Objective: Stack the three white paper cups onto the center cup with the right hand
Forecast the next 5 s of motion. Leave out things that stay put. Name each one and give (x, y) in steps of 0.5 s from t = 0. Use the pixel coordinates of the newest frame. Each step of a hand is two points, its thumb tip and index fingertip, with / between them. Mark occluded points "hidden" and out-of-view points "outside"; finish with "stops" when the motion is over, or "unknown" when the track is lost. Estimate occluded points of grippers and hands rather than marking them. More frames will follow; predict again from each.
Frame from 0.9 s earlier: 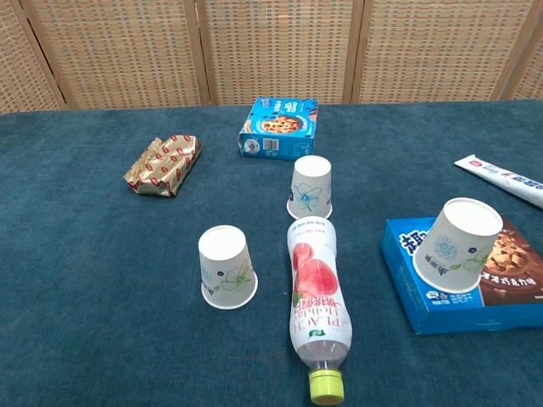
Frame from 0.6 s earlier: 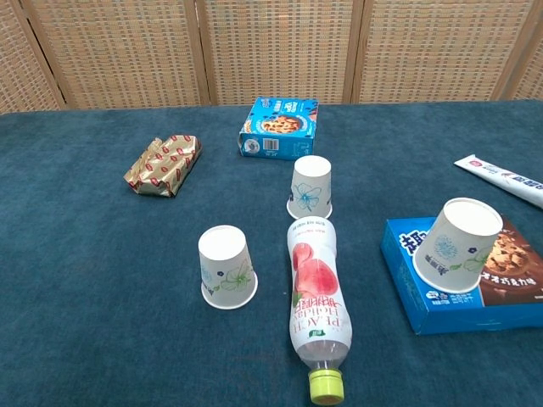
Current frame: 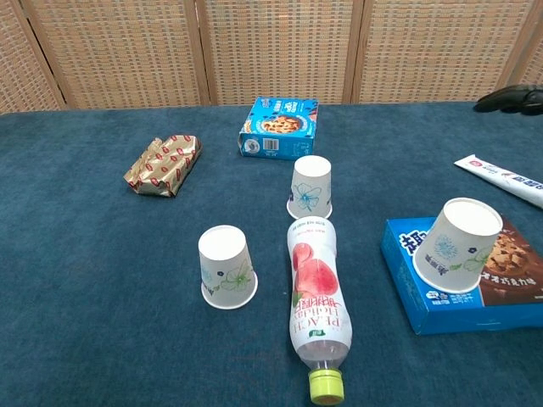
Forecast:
white paper cup with flower print: (456, 245) (456, 245) (456, 245) (428, 204) (367, 153) (306, 136) (290, 140) (304, 145) (310, 174) (311, 181) (311, 181)
right robot hand: (541, 191)/(474, 108) (494, 261)/(417, 175) (476, 262)/(428, 210) (444, 219)/(406, 173) (376, 164)/(346, 123) (306, 143)/(287, 104) (286, 146)/(270, 107) (303, 151)/(283, 114) (306, 159)/(263, 92) (248, 242)/(180, 168) (229, 272)/(167, 207)

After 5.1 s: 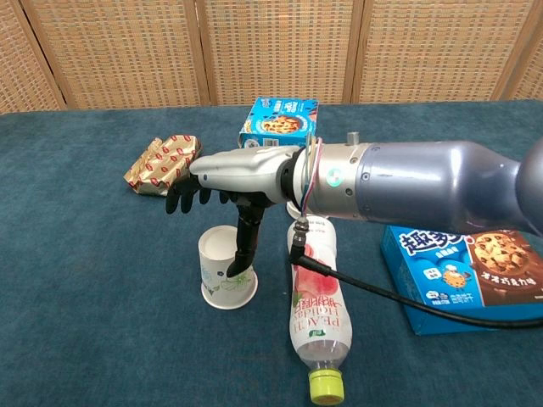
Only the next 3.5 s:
white paper cup with flower print: (227, 267) (229, 269) (229, 232) (274, 120) (310, 121) (311, 134) (311, 178) (311, 178)
right robot hand: (227, 275)/(169, 212) (232, 280)/(200, 242) (230, 240)/(203, 201) (277, 125)/(256, 83) (312, 124)/(295, 87) (312, 137)/(296, 102) (322, 141)/(281, 60) (483, 134)/(429, 11)

